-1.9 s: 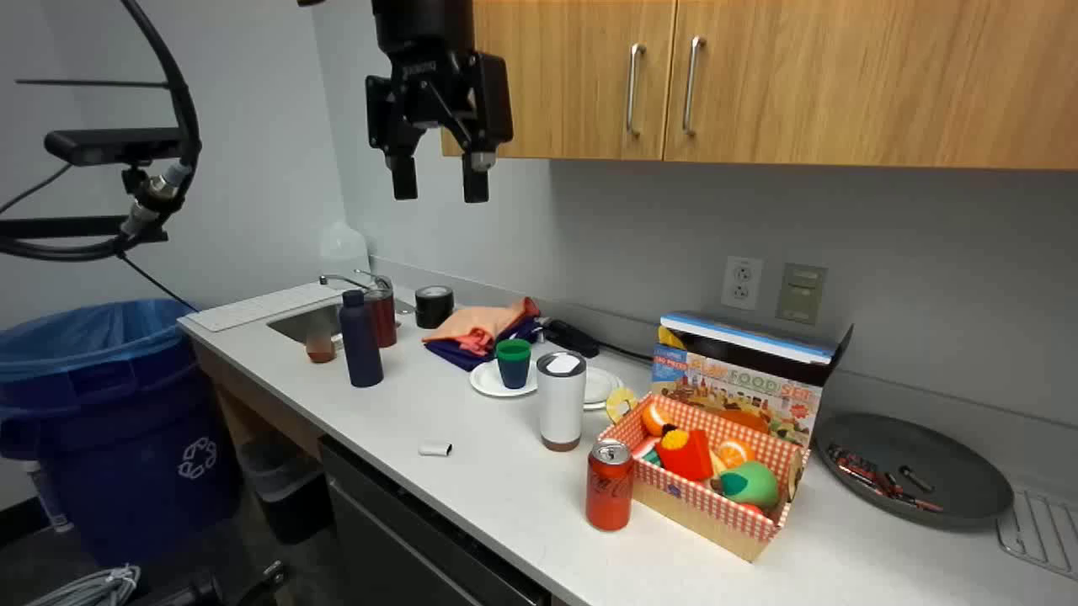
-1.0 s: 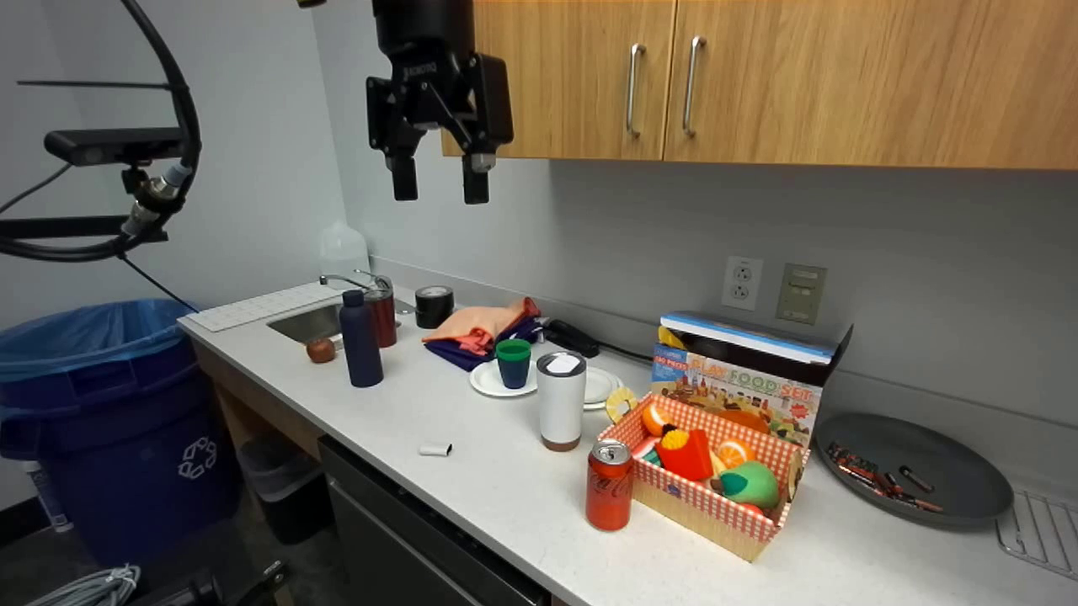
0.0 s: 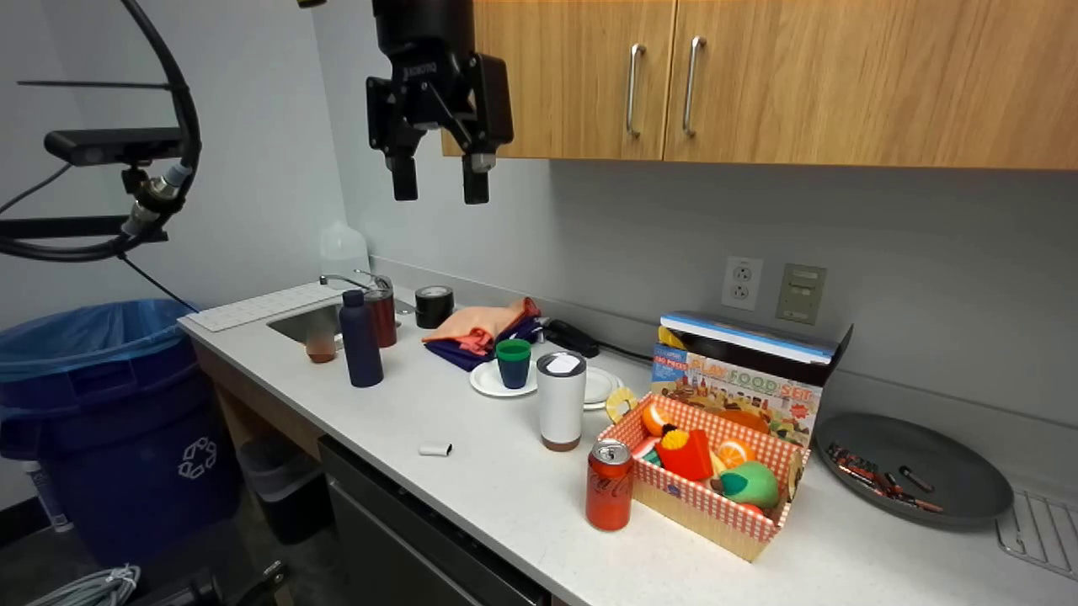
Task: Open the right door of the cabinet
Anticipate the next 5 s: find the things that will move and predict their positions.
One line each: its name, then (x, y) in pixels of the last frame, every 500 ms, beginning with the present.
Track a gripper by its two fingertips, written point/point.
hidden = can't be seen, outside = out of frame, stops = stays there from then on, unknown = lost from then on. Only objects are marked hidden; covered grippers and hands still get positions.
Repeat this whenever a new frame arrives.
black two-finger gripper: (406, 199)/(477, 202) (406, 199)/(477, 202) (406, 199)/(477, 202) (420, 189)/(490, 190) (468, 160)/(535, 155) (530, 131)/(597, 118) (592, 102)/(659, 82) (629, 87)/(696, 64) (643, 89)/(708, 64) (665, 85)/(731, 60) (687, 82)/(752, 56)

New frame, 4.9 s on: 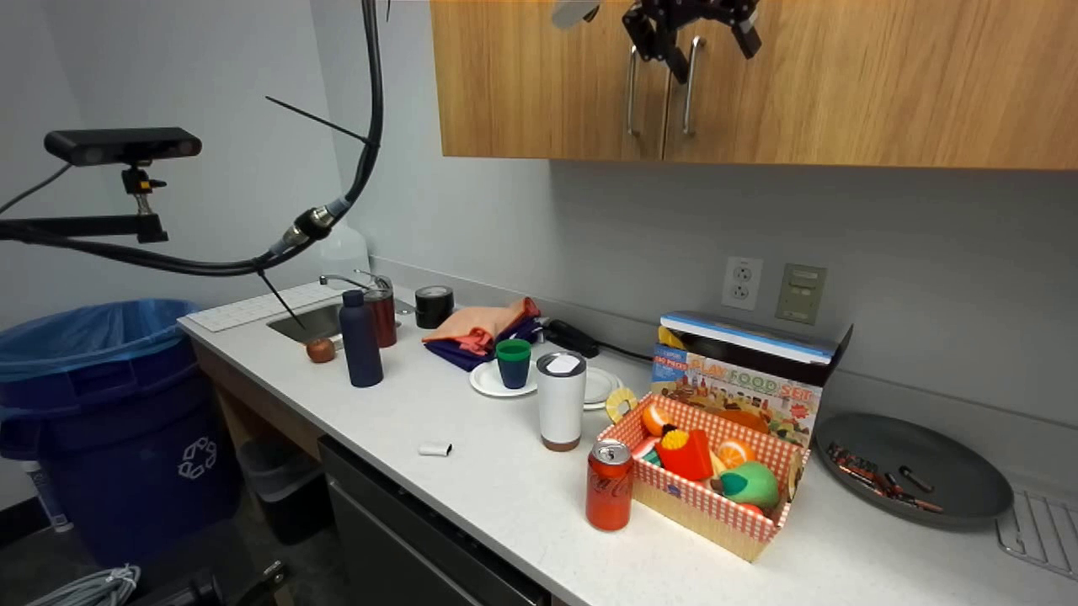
black two-finger gripper: (686, 81)/(753, 56) (690, 84)/(751, 58) (695, 87)/(750, 60) (690, 84)/(735, 63) (686, 76)/(728, 65) (693, 67)/(743, 61) (698, 61)/(759, 58) (701, 59)/(766, 54) (698, 75)/(765, 74) (693, 120)/(766, 132) (709, 117)/(790, 131)

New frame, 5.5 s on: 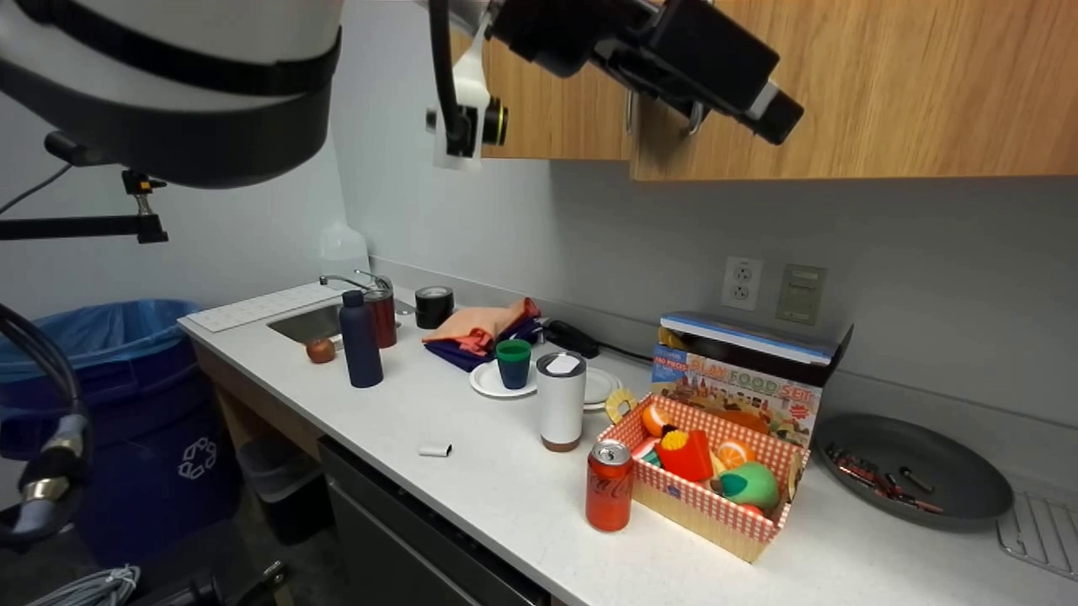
wooden cabinet door with metal handle: (857, 88) (860, 88) (878, 91) hidden hidden (925, 101) stops
black two-finger gripper: (707, 114)/(792, 131) (722, 116)/(811, 136) (766, 143)/(849, 175) (932, 277)/(1064, 532) (876, 261)/(1076, 438) (844, 150)/(1076, 224) (774, 82)/(1024, 97) (709, 27)/(958, 0) (680, 10)/(876, 0) outside outside

